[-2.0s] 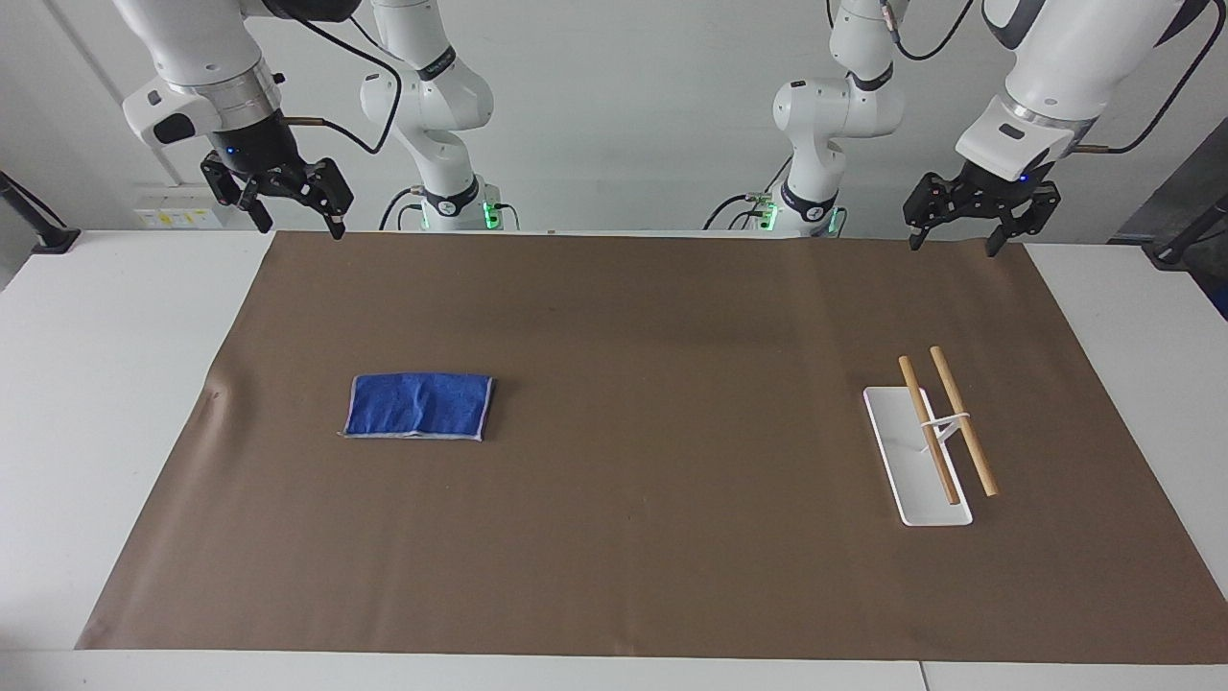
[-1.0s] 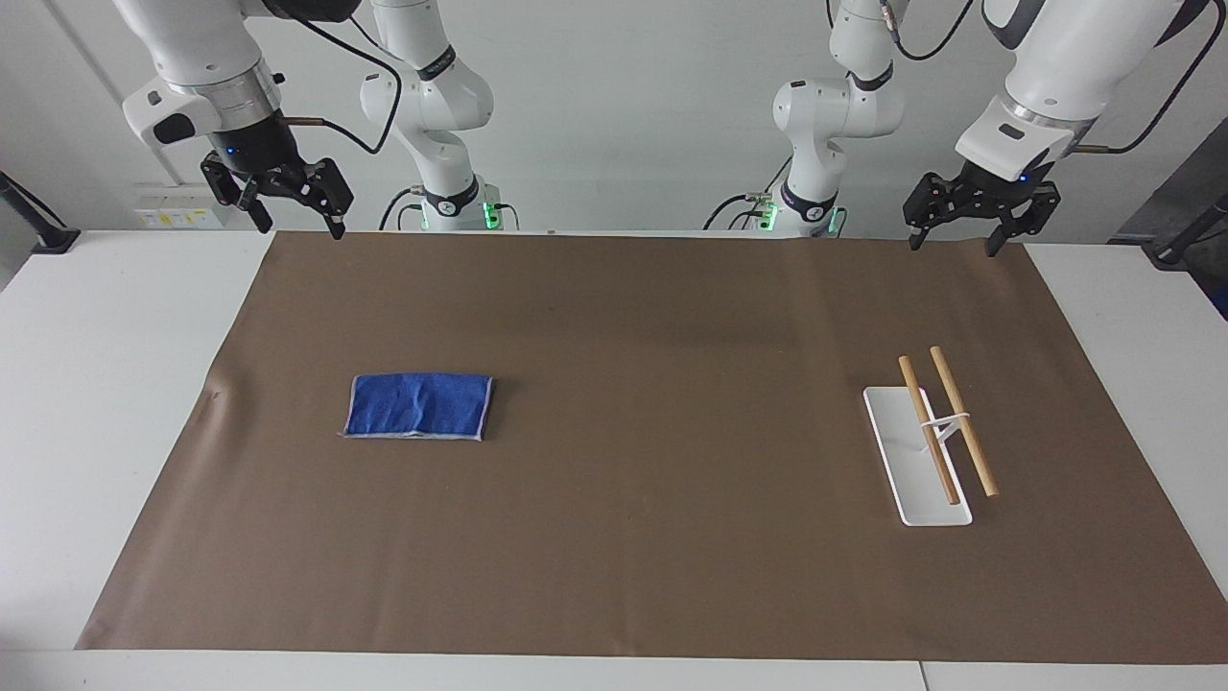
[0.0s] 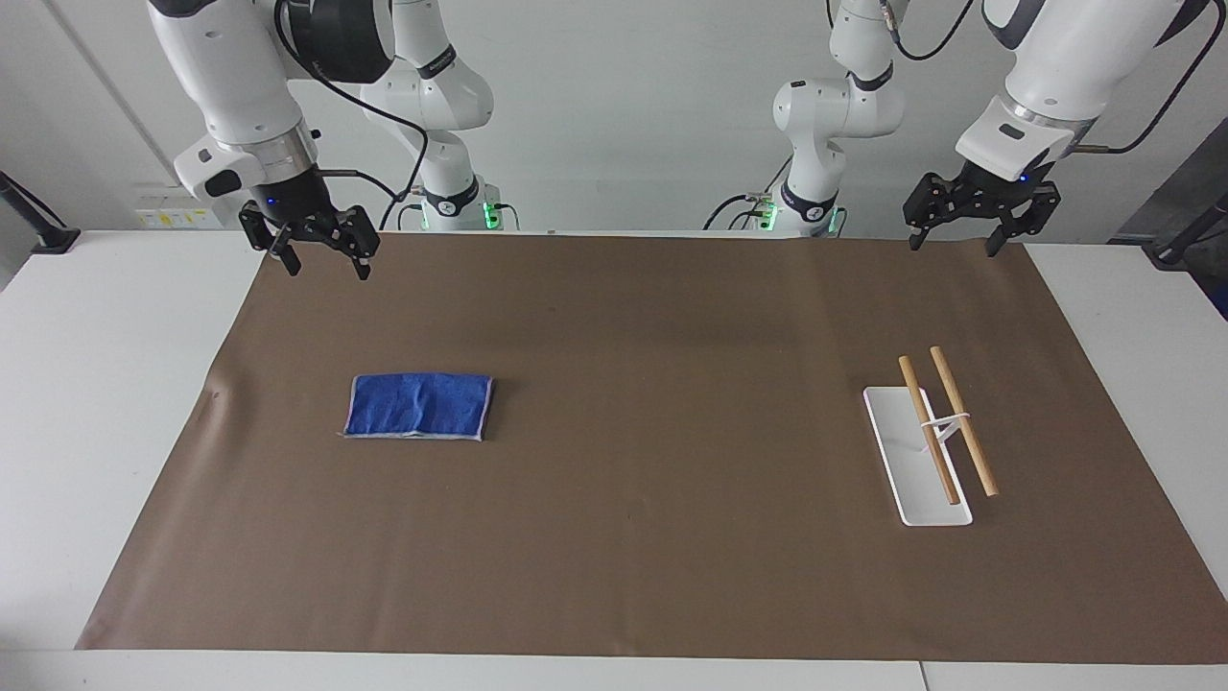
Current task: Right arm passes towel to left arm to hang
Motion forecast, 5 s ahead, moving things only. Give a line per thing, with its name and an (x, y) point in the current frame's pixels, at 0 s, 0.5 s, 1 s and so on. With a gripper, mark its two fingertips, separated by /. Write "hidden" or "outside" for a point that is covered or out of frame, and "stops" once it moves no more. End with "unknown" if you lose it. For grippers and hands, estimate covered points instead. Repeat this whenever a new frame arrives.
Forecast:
blue towel: (418, 407) (418, 407) (418, 407) (418, 407) (418, 407) (424, 412) (442, 413) (491, 401) (574, 375) (658, 351) (690, 339)
robot's left gripper: (918, 245)/(989, 250) (918, 245)/(989, 250) (918, 245)/(989, 250) (918, 245)/(989, 250) (918, 245)/(989, 250) (918, 245)/(989, 250) (918, 245)/(989, 250) (916, 245)/(987, 250) (872, 256)/(938, 266) (777, 301)/(817, 300) (737, 337)/(752, 322)
robot's right gripper: (297, 269)/(362, 274) (345, 352)/(404, 353) (370, 397)/(425, 397) (379, 418)/(432, 416) (389, 421)/(428, 418) (411, 422)/(415, 421) (421, 412)/(426, 412) (474, 400)/(478, 399) (557, 374)/(560, 373) (648, 348)/(651, 346) (675, 335)/(678, 333)

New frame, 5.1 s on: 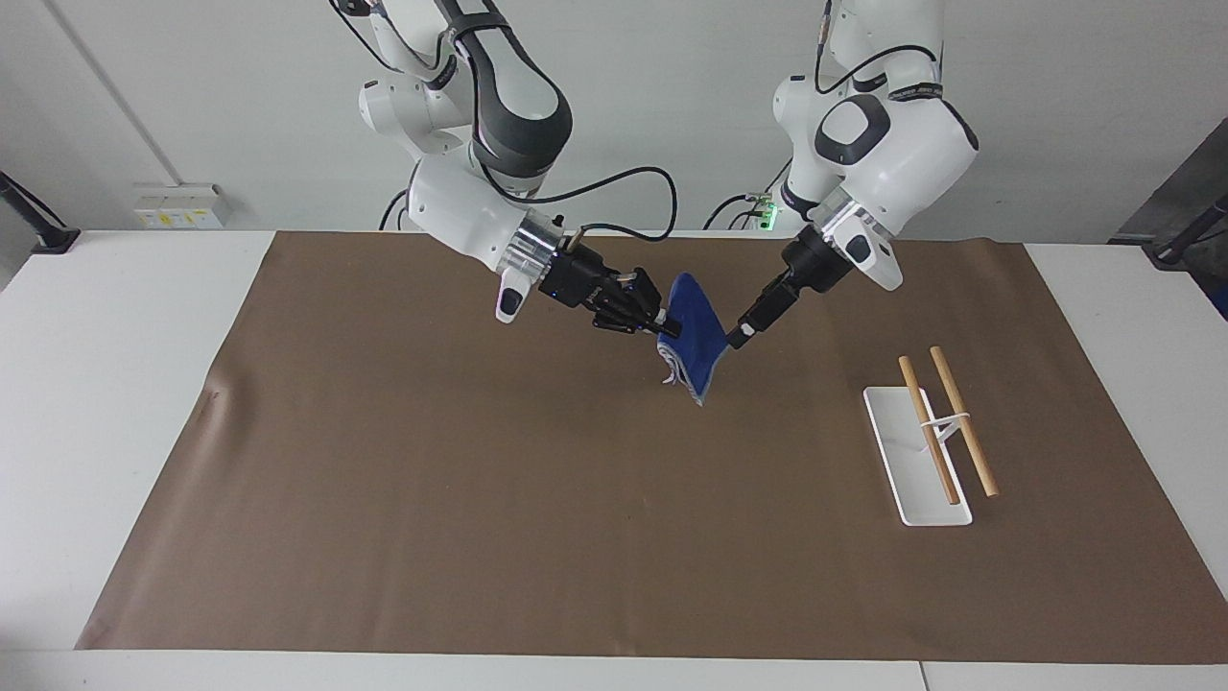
blue towel: (693, 338) (693, 338) (696, 339) (713, 350) (764, 389) (804, 413) (938, 433) (973, 428) (960, 429) (940, 434) (940, 434)
robot's left gripper: (733, 345)/(742, 328) (724, 363)/(717, 346) (721, 360)/(721, 359) (736, 366)/(736, 366) (772, 380)/(771, 380) (854, 407)/(853, 407) (1000, 419)/(999, 418) (1063, 414)/(1062, 413) (1082, 415)/(1052, 409) (1103, 409)/(1058, 395) (1041, 406)/(1023, 398)
robot's right gripper: (676, 335)/(678, 333) (676, 335)/(678, 333) (676, 335)/(678, 333) (672, 338)/(678, 333) (589, 378)/(634, 354) (478, 403)/(539, 394) (385, 336)/(447, 341) (297, 262)/(364, 270) (281, 249)/(345, 258) (276, 240)/(342, 249) (277, 235)/(343, 245)

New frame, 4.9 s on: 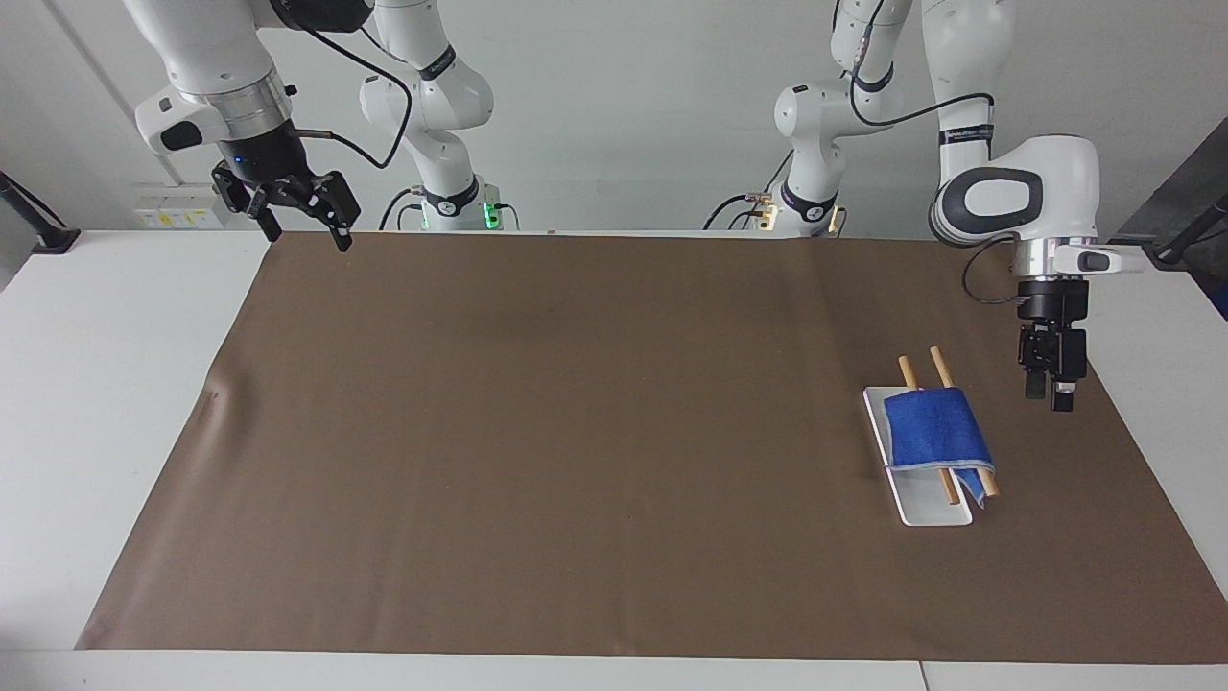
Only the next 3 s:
robot's left gripper: (1068, 409)/(1042, 398) (965, 397)/(970, 397) (913, 386)/(937, 397) (886, 376)/(937, 391) (904, 342)/(976, 349) (891, 282)/(961, 286) (894, 270)/(965, 274)

